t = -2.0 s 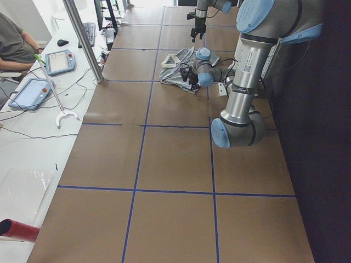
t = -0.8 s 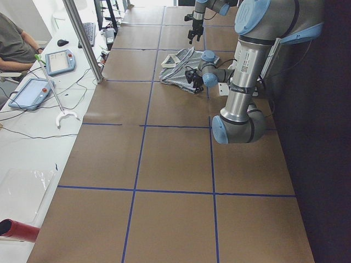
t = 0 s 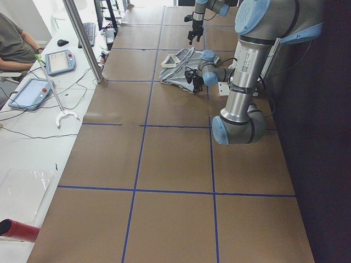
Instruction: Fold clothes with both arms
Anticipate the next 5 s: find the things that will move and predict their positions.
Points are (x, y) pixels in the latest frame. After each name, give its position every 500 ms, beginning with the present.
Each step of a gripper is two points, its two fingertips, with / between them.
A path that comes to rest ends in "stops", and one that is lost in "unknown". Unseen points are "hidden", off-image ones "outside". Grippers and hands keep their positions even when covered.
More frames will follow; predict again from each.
striped polo shirt: (185, 70) (182, 75) (177, 80) (169, 85) (165, 87) stops
robot's left gripper: (194, 93)/(194, 92) (177, 95)/(177, 95) (142, 98)/(142, 98) (130, 100)/(130, 99) (142, 103)/(142, 98) (147, 105)/(146, 100) (148, 106)/(147, 100) (149, 105)/(148, 100) (149, 104)/(149, 99) stops
robot's right gripper: (191, 46)/(198, 43) (191, 46)/(198, 44) (191, 46)/(197, 43) (188, 47)/(195, 45) (184, 59)/(190, 56) (189, 73)/(192, 67) (194, 79)/(194, 71) (196, 82)/(195, 73) (196, 78)/(195, 69) (194, 67)/(192, 59) (189, 73)/(187, 64)

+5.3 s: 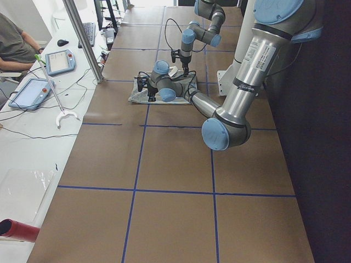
robot's left gripper: (150, 102)/(149, 97) (151, 102)/(150, 97) (151, 102)/(151, 96) (152, 100)/(151, 95) (153, 100)/(152, 94) (154, 100)/(154, 94) (154, 99)/(154, 94) (154, 99)/(154, 94) stops
robot's right gripper: (185, 79)/(184, 70) (182, 80)/(181, 71) (181, 78)/(180, 69) (180, 69)/(179, 60) (175, 72)/(173, 64) (169, 80)/(169, 71) (166, 78)/(166, 70) (164, 70)/(163, 61) (163, 69)/(162, 61) (154, 77)/(155, 69) (149, 79)/(151, 71)

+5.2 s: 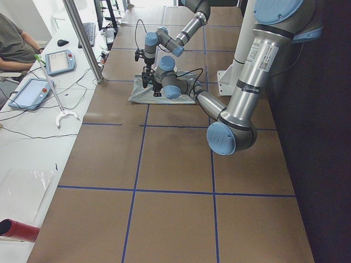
robot's left gripper: (155, 96)/(154, 91) (155, 96)/(154, 90) (156, 95)/(155, 89) (156, 94)/(155, 89) (156, 94)/(155, 89) (156, 94)/(155, 89) (156, 95)/(156, 90) (157, 95)/(156, 90) (157, 95)/(156, 90) (169, 92)/(168, 86) (191, 97)/(188, 91)
robot's right gripper: (148, 78)/(150, 70) (150, 73)/(151, 65) (166, 68)/(168, 62) (181, 74)/(186, 70) (187, 77)/(192, 73) (190, 78)/(194, 74) (191, 78)/(194, 74) (192, 78)/(195, 75) (193, 76)/(193, 76) stops

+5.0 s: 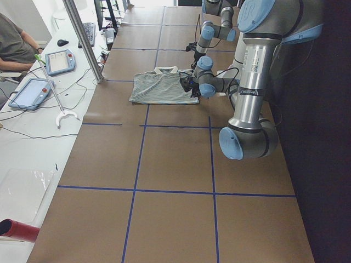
striped polo shirt: (165, 87) (165, 87) (165, 87) (165, 87) (169, 85) (172, 83) (171, 82) (168, 82) (166, 83) (164, 83) (162, 83)
robot's left gripper: (191, 97)/(188, 91) (197, 102)/(194, 97) (200, 104)/(197, 99) (200, 105)/(197, 101) (199, 100)/(199, 100) (202, 86)/(202, 86) (202, 77)/(202, 77) (181, 80)/(181, 79) (173, 83)/(173, 83) (159, 87)/(159, 87) (141, 94)/(140, 91)
robot's right gripper: (194, 74)/(194, 73) (194, 74)/(194, 73) (194, 74)/(194, 73) (194, 74)/(194, 73) (194, 73)/(194, 73) (200, 64)/(201, 64) (196, 56)/(196, 56) (179, 55)/(179, 55) (167, 61)/(167, 61) (159, 65)/(159, 65) (143, 67)/(148, 65)

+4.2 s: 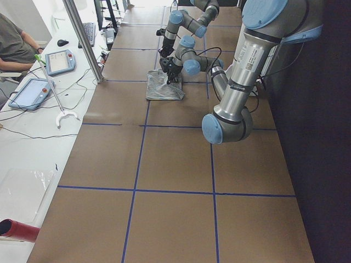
robot's left gripper: (169, 84)/(169, 84) (151, 91)/(151, 90) (140, 91)/(140, 88) (149, 93)/(148, 90) (148, 111)/(149, 107) (136, 143)/(138, 137) (133, 171)/(136, 164) (139, 180)/(145, 161) (151, 195)/(157, 175) (151, 184)/(156, 165) (160, 189)/(164, 169)
robot's right gripper: (164, 62)/(165, 62) (154, 67)/(155, 67) (141, 64)/(147, 61) (147, 54)/(154, 51) (155, 34)/(158, 29) (165, 15)/(165, 11) (174, 8)/(174, 4) stops

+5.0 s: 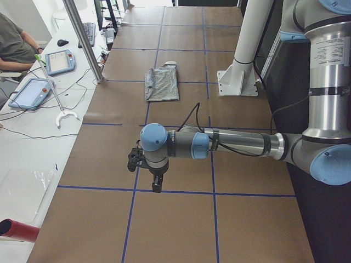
robot's left gripper: (160, 189)/(164, 169) (162, 190)/(165, 170) (161, 188)/(164, 169) (158, 188)/(163, 169) (159, 190)/(163, 170) (163, 186)/(166, 166) (163, 183)/(166, 164) stops

